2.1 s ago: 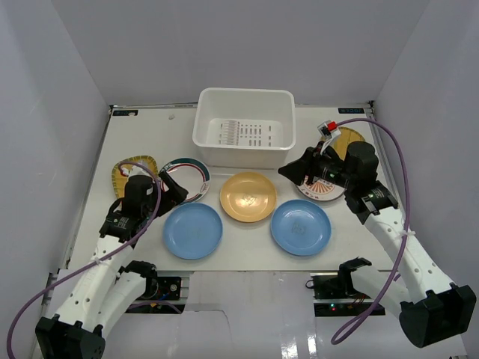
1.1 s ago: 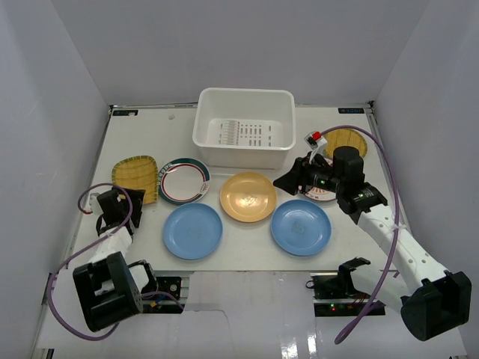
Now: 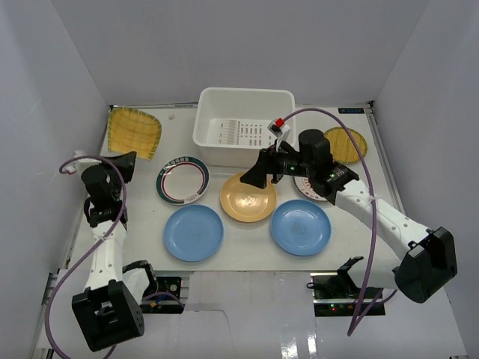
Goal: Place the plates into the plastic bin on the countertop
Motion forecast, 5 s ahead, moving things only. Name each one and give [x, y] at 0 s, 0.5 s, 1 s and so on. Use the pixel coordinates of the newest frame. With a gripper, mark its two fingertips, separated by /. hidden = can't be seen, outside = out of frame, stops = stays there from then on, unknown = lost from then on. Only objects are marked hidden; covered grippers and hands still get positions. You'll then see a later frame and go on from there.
fan-shaped woven plate: [133, 133] [168, 94] [205, 109] [239, 124] [244, 132] [244, 140] [248, 139] stops
round woven plate: [344, 145] [344, 145] [344, 145] [344, 145] [344, 145] [344, 145] [344, 145] [344, 145] [344, 143] [318, 108] [258, 92]
robot's left gripper: [134, 152]/[134, 152] [167, 116]/[167, 116] [212, 145]/[212, 145] [193, 141]/[206, 136] [189, 158]/[206, 154] [198, 161]/[216, 160] [209, 166]/[226, 172] [219, 173]/[235, 183] [218, 171]/[234, 181] [208, 166]/[228, 173] [166, 159]/[190, 153]
robot's right gripper: [240, 178]/[252, 170] [237, 131]/[251, 126] [245, 116]/[255, 115] [256, 107]/[257, 107] [258, 123]/[260, 123] [249, 121]/[269, 123] [338, 126]/[349, 133] [352, 163]/[359, 178] [349, 156]/[350, 159] [359, 114]/[359, 114] [269, 96]/[270, 96]

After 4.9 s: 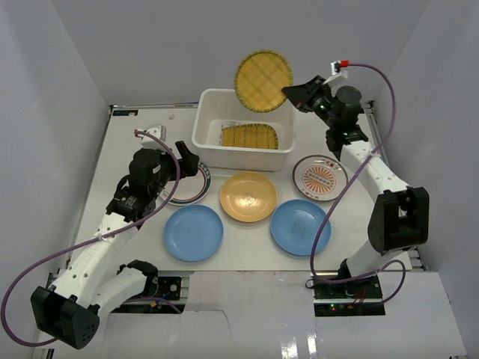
round woven plate: [263, 81] [240, 129] [242, 138] [242, 138] [243, 136] [243, 136] [243, 136] [243, 136] [243, 136] [243, 136] hidden
green-rimmed white plate: [183, 182] [183, 182] [183, 182] [183, 179] [171, 158] [215, 107] [243, 121] [252, 135] hidden hidden hidden
orange sunburst plate: [320, 178] [320, 178] [320, 178] [320, 178] [320, 177] [330, 170] [307, 136] [259, 108] [255, 124] [252, 135] [254, 135]
robot's left gripper: [174, 159]/[197, 156] [155, 166]/[178, 156] [146, 192]/[161, 177] [164, 190]/[165, 189] [145, 170]/[145, 170] [182, 113]/[182, 113] [222, 119]/[222, 119] [211, 125]/[229, 118] [167, 164]/[189, 154] [156, 232]/[176, 217] [167, 238]/[175, 234]
robot's right gripper: [285, 89]/[285, 89] [255, 129]/[256, 130] [252, 124]/[270, 129] [311, 138]/[317, 140] [344, 181]/[353, 192] [348, 178]/[348, 179] [357, 120]/[357, 120] [283, 105]/[283, 105] [258, 125]/[268, 128] [267, 118]/[286, 119] [283, 204]/[297, 202]

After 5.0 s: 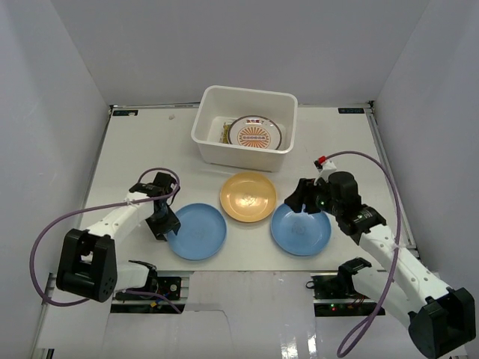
blue plate: [196, 231] [202, 224] [208, 185] [238, 126] [249, 126] [252, 131] [254, 133] stops
blue plate: [301, 227] [300, 227] [305, 218] [307, 185] [298, 114] [263, 130] [258, 133] stops
yellow plate: [249, 197] [252, 195] [252, 194] [252, 194] [252, 194] [252, 194] [252, 194] [248, 189] [243, 174] [249, 130] [256, 126]
robot's left gripper: [166, 239]/[175, 233] [176, 234]/[176, 234] [177, 195]/[177, 195] [213, 122]/[213, 122] [217, 130]/[232, 124] [195, 112]/[213, 106] [207, 212]/[223, 205] [229, 200]/[229, 200] [209, 174]/[209, 174] [235, 113]/[235, 113] [219, 126]/[240, 120]
robot's right gripper: [284, 201]/[298, 199] [274, 241]/[292, 232] [281, 232]/[282, 232] [285, 198]/[285, 198] [273, 128]/[273, 128] [242, 113]/[242, 113] [227, 135]/[241, 126] [253, 153]/[267, 144] [279, 186]/[289, 182] [291, 208]/[295, 208] [284, 207]/[303, 203]

